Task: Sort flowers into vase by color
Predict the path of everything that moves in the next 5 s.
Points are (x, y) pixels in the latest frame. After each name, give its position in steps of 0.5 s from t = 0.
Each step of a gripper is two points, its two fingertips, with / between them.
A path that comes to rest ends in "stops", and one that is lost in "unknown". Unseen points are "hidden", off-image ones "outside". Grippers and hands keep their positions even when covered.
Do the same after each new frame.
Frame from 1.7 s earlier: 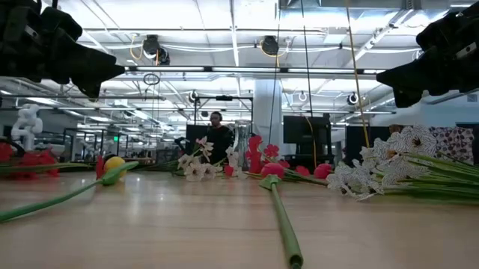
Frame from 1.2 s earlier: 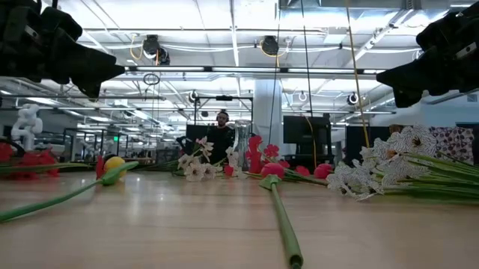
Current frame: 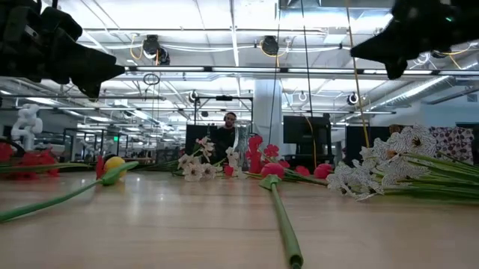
red flower bunch: (268, 161) (268, 161) (268, 161) (266, 154) (262, 144) (258, 133) (263, 67) (241, 16) (239, 39) (239, 57) (242, 67)
robot's right gripper: (347, 54)/(347, 54) (298, 60)/(298, 60) (295, 124)/(299, 125) (294, 169)/(309, 168) (287, 189)/(299, 189) (291, 177)/(291, 177) (278, 83)/(278, 83) (242, 38)/(242, 38) (239, 63)/(239, 63) (242, 80)/(243, 80) (241, 93)/(241, 93)

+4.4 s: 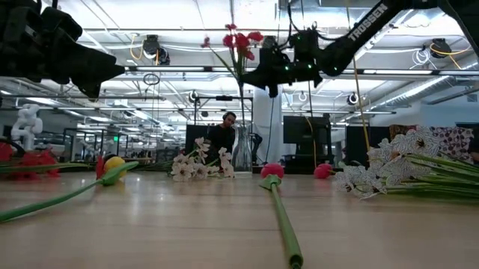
red flower bunch: (238, 55) (242, 64) (242, 79) (251, 87) (257, 89) stops
robot's left gripper: (122, 71)/(113, 62) (122, 71)/(113, 62) (122, 71)/(113, 62) (122, 71)/(113, 62) (122, 71)/(113, 62) (122, 71)/(113, 62) (124, 68)/(115, 59) (132, 58)/(131, 47) (150, 88)/(152, 86) (145, 138)/(140, 139) (149, 156)/(142, 158)
robot's right gripper: (239, 78)/(239, 78) (243, 90)/(243, 90) (242, 103)/(243, 105) (256, 99)/(259, 102) (277, 96)/(282, 101) (308, 81)/(309, 82) (341, 84)/(341, 85) (352, 86)/(352, 86) (348, 87)/(348, 87) stops

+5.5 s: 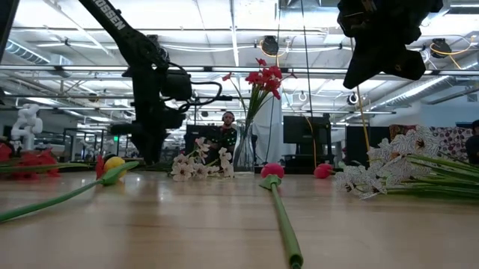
white flower bunch: (195, 164) (192, 164) (206, 137) (171, 9) (148, 6) hidden hidden hidden hidden hidden hidden
robot's left gripper: (155, 161)/(148, 163) (152, 172)/(147, 173) (143, 140)/(143, 140) (167, 15)/(167, 15) outside outside outside outside outside outside outside
robot's right gripper: (347, 87)/(347, 87) (347, 87)/(347, 87) (343, 87)/(343, 87) (343, 87)/(343, 87) (344, 87)/(344, 87) (350, 88)/(350, 88) (350, 86)/(350, 86) (335, 75)/(335, 75) (332, 72)/(332, 72) (330, 70)/(330, 70) (325, 64)/(325, 64)

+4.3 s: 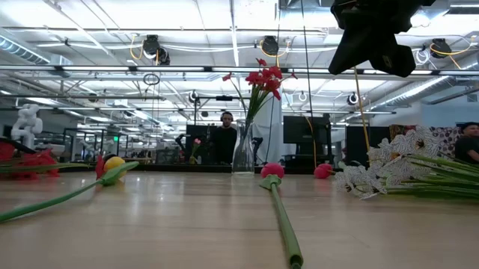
white flower bunch: hidden hidden hidden (154, 7) (111, 18) (117, 16) (122, 14) (123, 15) stops
robot's left gripper: outside outside outside outside outside outside (46, 93)/(42, 87) (100, 113)/(100, 108) (108, 117)/(110, 112) stops
robot's right gripper: (332, 72)/(332, 72) (326, 65)/(326, 65) (321, 63)/(321, 63) (305, 82)/(305, 82) (303, 79)/(303, 79) (309, 76)/(309, 76) (316, 103)/(316, 103) (361, 127)/(361, 127) (366, 136)/(366, 136) (351, 147)/(359, 150) (346, 167)/(355, 168)

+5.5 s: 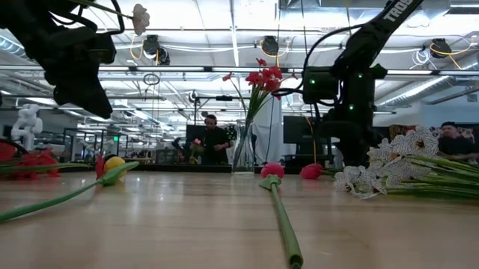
red tulip: (322, 173) (284, 88) (248, 40) (238, 46) (237, 54) (236, 72) (238, 81) stops
robot's left gripper: (109, 116)/(111, 112) (115, 114)/(115, 111) (127, 110)/(127, 109) (126, 112)/(126, 110) (126, 112)/(126, 110) (126, 112)/(126, 110) (126, 112)/(127, 110) (127, 112)/(128, 110) (128, 101)/(131, 98) (122, 96)/(127, 93) (63, 103)/(72, 101)
robot's right gripper: (354, 186)/(355, 185) (284, 94)/(284, 94) (247, 13)/(247, 13) (239, 32)/(239, 32) (235, 48)/(235, 48) (231, 72)/(233, 72) (238, 71)/(247, 76) (262, 54)/(270, 60) (299, 81)/(307, 86) (331, 101)/(333, 101) (352, 136)/(352, 136)

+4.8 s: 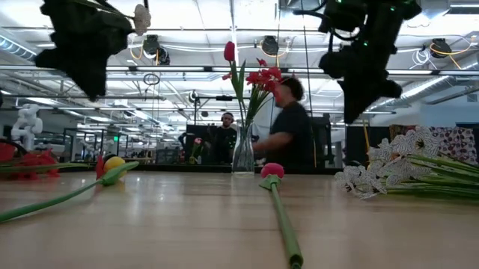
red flower bunch: (31, 164) (31, 164) (30, 164) (24, 162) (26, 164) (27, 164) (36, 155) (108, 91) (173, 45) (191, 36) (198, 34)
robot's left gripper: (93, 99)/(100, 96) (11, 114)/(17, 113) outside outside outside outside outside (89, 101)/(89, 101) (161, 63)/(161, 62) (191, 57)/(192, 57) (209, 54)/(209, 53)
robot's right gripper: (347, 124)/(347, 124) (347, 139)/(347, 140) (337, 133)/(337, 133) (336, 133)/(336, 133) (336, 133)/(336, 133) (336, 133)/(336, 133) (326, 127)/(326, 127) (322, 125)/(322, 125) (308, 115)/(308, 115) (308, 114)/(308, 114) (301, 109)/(301, 109)

